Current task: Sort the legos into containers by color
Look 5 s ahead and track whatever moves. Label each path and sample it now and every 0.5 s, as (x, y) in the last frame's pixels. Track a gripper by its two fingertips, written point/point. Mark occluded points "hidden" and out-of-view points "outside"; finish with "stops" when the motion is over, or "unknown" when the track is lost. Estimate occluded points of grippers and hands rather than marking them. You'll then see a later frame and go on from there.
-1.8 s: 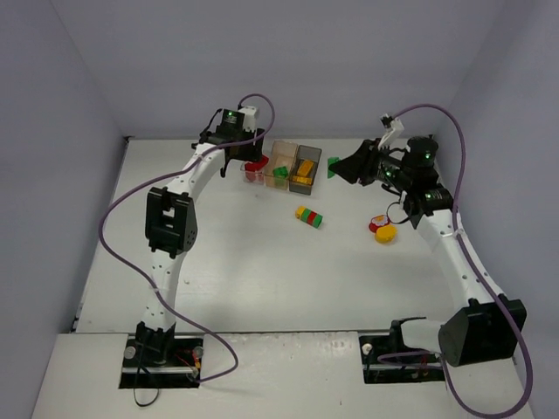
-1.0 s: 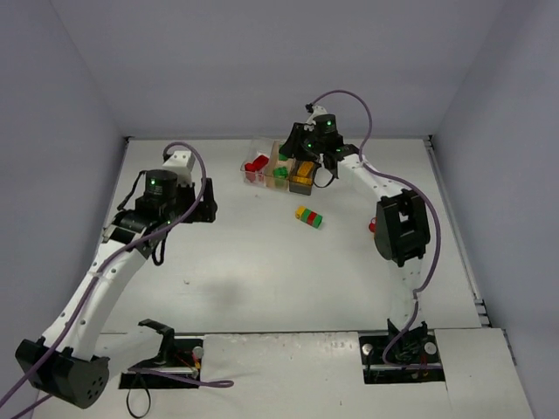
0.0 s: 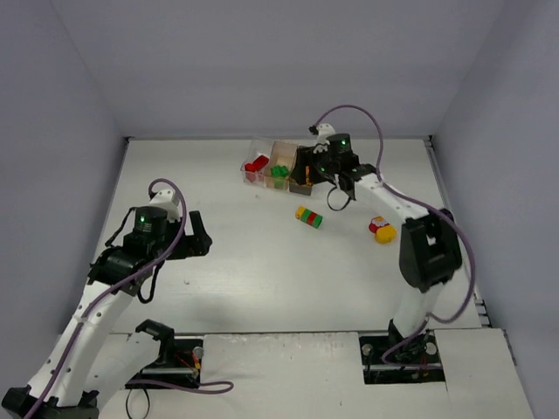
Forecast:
small yellow lego brick: (300, 212) (300, 212) (300, 212) (300, 212) (299, 211) (287, 195) (288, 196) (290, 199) (290, 201) hidden hidden
small green lego brick: (306, 215) (306, 215) (306, 215) (305, 215) (304, 215) (292, 202) (293, 203) (295, 205) (298, 212) (305, 225) (311, 227)
robot's left gripper: (181, 243)/(209, 240) (192, 241)/(218, 241) (193, 242)/(220, 243) (194, 242)/(220, 243) (198, 244)/(223, 246) (219, 224)/(240, 219) (258, 200)/(273, 193) (277, 203)/(291, 199) (291, 199)/(295, 198) (275, 168)/(279, 167) (299, 174)/(304, 175)
robot's right gripper: (293, 175)/(308, 171) (318, 199)/(331, 192) (308, 225)/(318, 217) (307, 221)/(316, 214) (305, 222)/(310, 217) (295, 212)/(299, 207) (290, 212)/(295, 206) (293, 215)/(297, 208) (293, 216)/(298, 210) (305, 233)/(310, 227) (311, 235)/(316, 230)

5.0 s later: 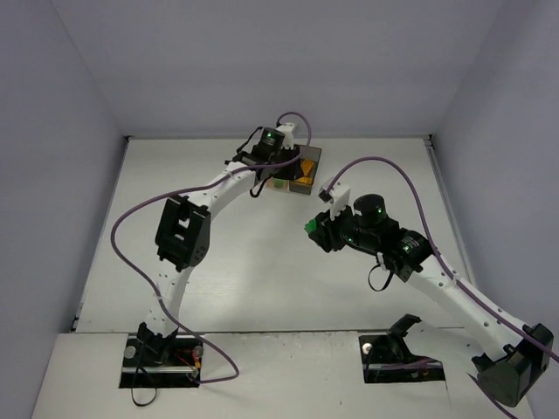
robot's left gripper: (299, 174)/(304, 175) (298, 169)/(314, 172) (290, 166)/(311, 168) (302, 193)/(318, 194) (313, 210)/(327, 211) (317, 210)/(320, 211) stops
robot's right gripper: (311, 235)/(316, 230) (313, 239)/(319, 234) (318, 234)/(324, 229) (316, 226)/(321, 220) (316, 227)/(321, 220) (313, 223)/(319, 216) (312, 225)/(323, 212) stops

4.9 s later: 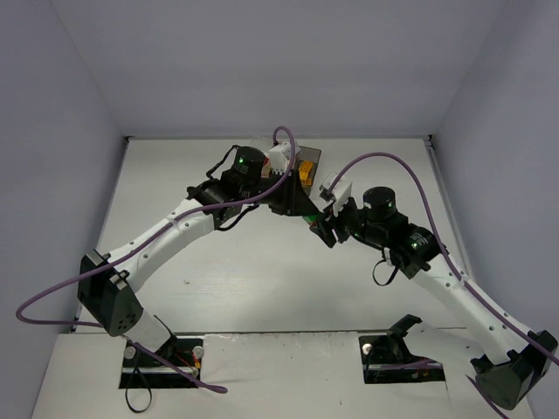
small green lego brick: (311, 217) (311, 218) (311, 216) (300, 202) (291, 172) (285, 167) (282, 172) hidden hidden hidden hidden
small red lego brick: (316, 223) (317, 223) (318, 220) (319, 222) (320, 224) (321, 225) (322, 225) (323, 222) (321, 218) (318, 213) (316, 211)
robot's left gripper: (313, 210)/(317, 211) (313, 211)/(317, 212) (313, 210)/(317, 211) (307, 205)/(311, 205) (287, 163)/(292, 163) (280, 166)/(285, 167) (273, 161)/(290, 164) (285, 169)/(301, 168) (304, 197)/(319, 197) (308, 207)/(322, 208) (310, 209)/(322, 211)
robot's right gripper: (311, 227)/(321, 214) (313, 228)/(324, 214) (315, 226)/(321, 218) (314, 225)/(319, 218) (320, 232)/(326, 226) (322, 233)/(328, 227) (322, 232)/(327, 226) (323, 228)/(328, 222) (319, 223)/(325, 216) (318, 220)/(323, 213) (315, 219)/(320, 212)

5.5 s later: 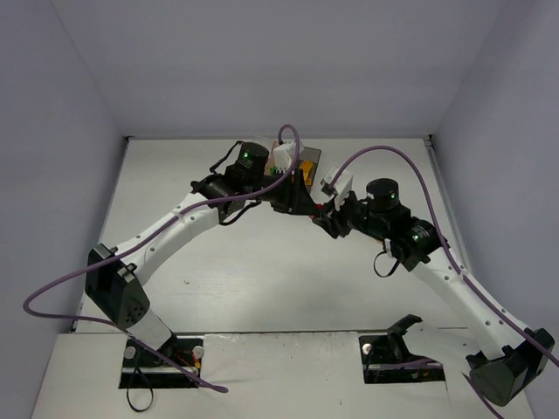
small red lego brick: (315, 210) (314, 210) (313, 208) (313, 205) (297, 185) (276, 159) (262, 159) (258, 165) stops
small green lego brick: hidden hidden hidden (320, 213) (322, 213) (326, 214) (325, 214) (317, 200) (292, 163) hidden (283, 156)
robot's left gripper: (315, 211)/(319, 212) (310, 210)/(314, 211) (308, 207)/(312, 208) (310, 205)/(313, 206) (303, 200)/(306, 200) (272, 160)/(277, 160) (258, 160)/(263, 161) (250, 153)/(267, 155) (207, 155)/(232, 154) (177, 220)/(203, 218) (181, 232)/(206, 229)
robot's right gripper: (314, 219)/(319, 212) (311, 222)/(321, 207) (311, 222)/(319, 209) (313, 219)/(318, 211) (315, 219)/(321, 212) (321, 222)/(327, 215) (320, 223)/(326, 217) (315, 217)/(320, 211) (288, 163)/(294, 159) (277, 163)/(282, 159) (278, 161)/(292, 154)

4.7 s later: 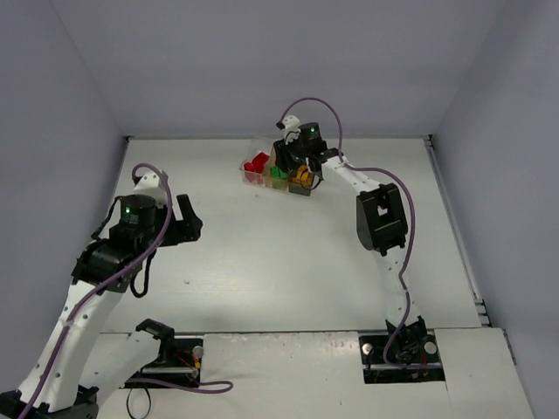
rounded red lego with printed picture: hidden (379, 224) (379, 224) (379, 224) (379, 224) (378, 224) (375, 224) (344, 212) (306, 201) (301, 208) (302, 210)
rounded yellow lego: hidden hidden (385, 234) (385, 234) (385, 234) (384, 234) (380, 234) (349, 222) (312, 213) (306, 222) (306, 224)
robot's left gripper: (173, 226)/(200, 223) (185, 232)/(211, 229) (197, 228)/(221, 226) (202, 235)/(225, 234) (202, 240)/(225, 240) (202, 243)/(225, 243) (203, 243)/(225, 243) (209, 239)/(231, 238) (243, 206)/(261, 201) (282, 206)/(303, 205) (300, 210)/(304, 210)
robot's right gripper: (276, 162)/(284, 158) (289, 165)/(304, 158) (369, 192)/(390, 197) (375, 224)/(397, 228) (373, 230)/(397, 229) (369, 233)/(391, 231) (371, 235)/(387, 233) (343, 223)/(359, 217) (305, 224)/(318, 210) (302, 230)/(315, 215) (303, 233)/(316, 218)

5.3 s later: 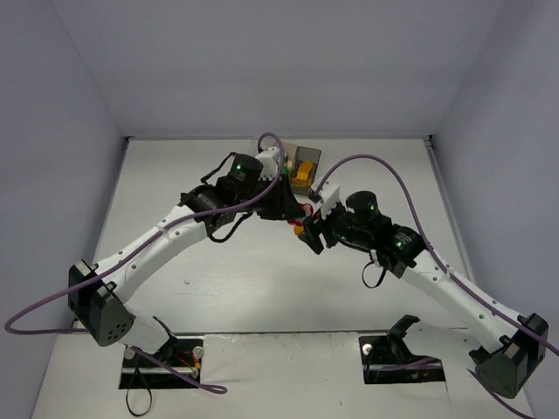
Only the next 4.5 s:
rounded red lego with printed picture: (300, 214) (274, 169) (261, 148) (257, 154) stops
rounded yellow lego: (305, 227) (307, 241) (306, 239) (313, 229) (313, 180) (307, 162) stops
robot's left gripper: (296, 211)/(301, 211) (268, 165)/(274, 164) (262, 146)/(267, 146) (254, 146)/(266, 147) (237, 139)/(260, 140) (194, 199)/(222, 197) (173, 232)/(201, 227) (162, 232)/(193, 226) (131, 235)/(166, 226) (117, 243)/(153, 233)
robot's right gripper: (301, 235)/(314, 221) (303, 251)/(316, 238) (301, 247)/(314, 235) (307, 239)/(321, 227) (308, 177)/(322, 168) (297, 165)/(309, 157) (295, 163)/(316, 150) (329, 140)/(360, 130) (383, 191)/(421, 190) (388, 211)/(426, 210)

